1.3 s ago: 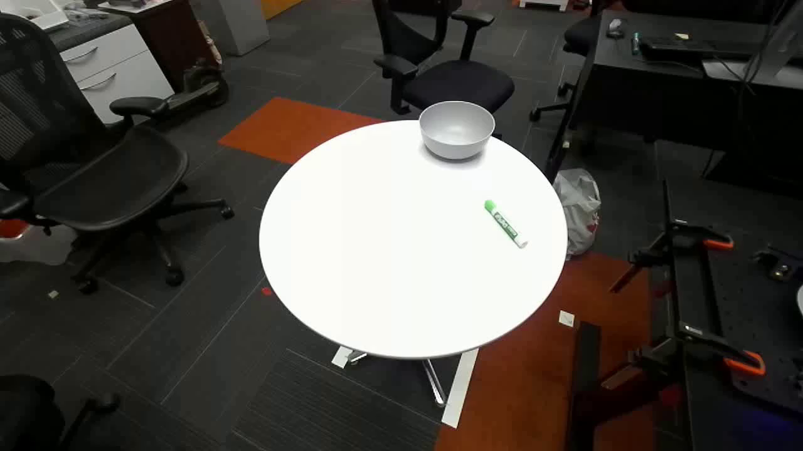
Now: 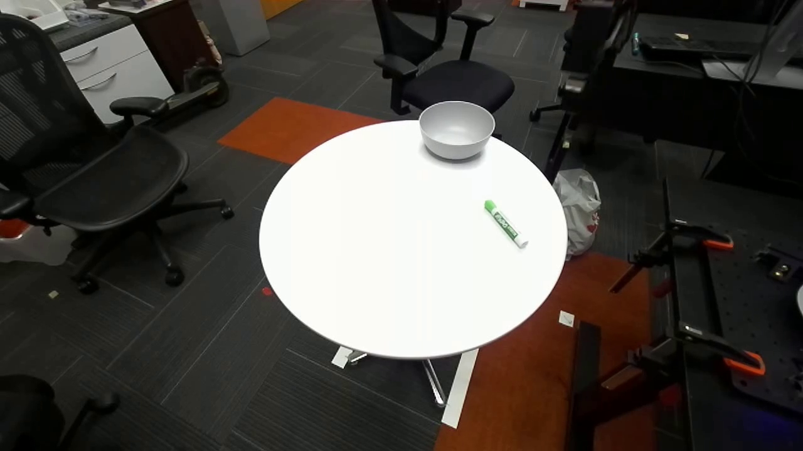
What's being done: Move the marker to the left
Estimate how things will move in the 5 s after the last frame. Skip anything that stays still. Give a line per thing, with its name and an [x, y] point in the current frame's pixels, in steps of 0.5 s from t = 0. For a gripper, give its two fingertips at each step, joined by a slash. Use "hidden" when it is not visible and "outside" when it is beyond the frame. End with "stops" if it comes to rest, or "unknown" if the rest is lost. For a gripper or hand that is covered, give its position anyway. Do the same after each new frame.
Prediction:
green and white marker: [506, 224] [506, 224] [506, 224] [506, 224] [506, 224] [494, 221] [480, 217] [466, 213] [416, 225] [388, 251] [376, 267]
gripper: [592, 85]/[569, 109] [561, 166]/[523, 189] [543, 195]/[503, 213] [538, 201]/[499, 217] [535, 211]/[496, 227] [526, 222]/[502, 233] [517, 229]/[509, 233] [482, 221]/[474, 225] [425, 228]/[416, 233] [399, 261]/[390, 268] [387, 274]/[378, 280]

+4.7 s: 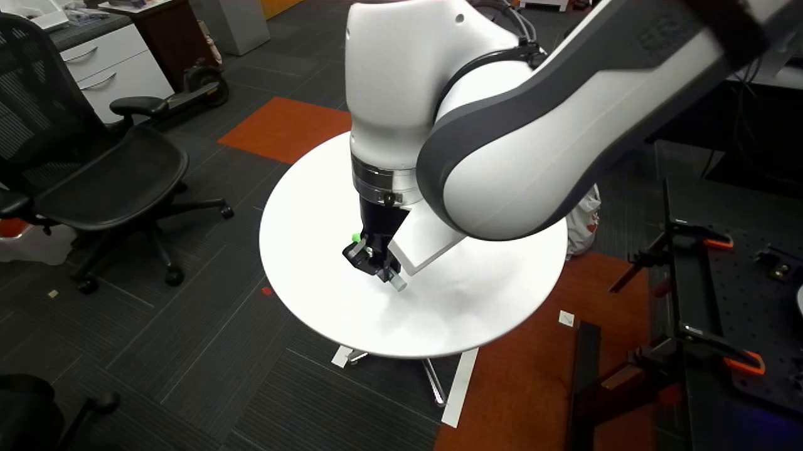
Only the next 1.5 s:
green and white marker: [379, 262] [374, 271] [369, 281] [373, 280]
gripper: [392, 269]/[383, 275] [385, 276]/[376, 283] [383, 273]/[365, 286] [391, 261]/[350, 290]

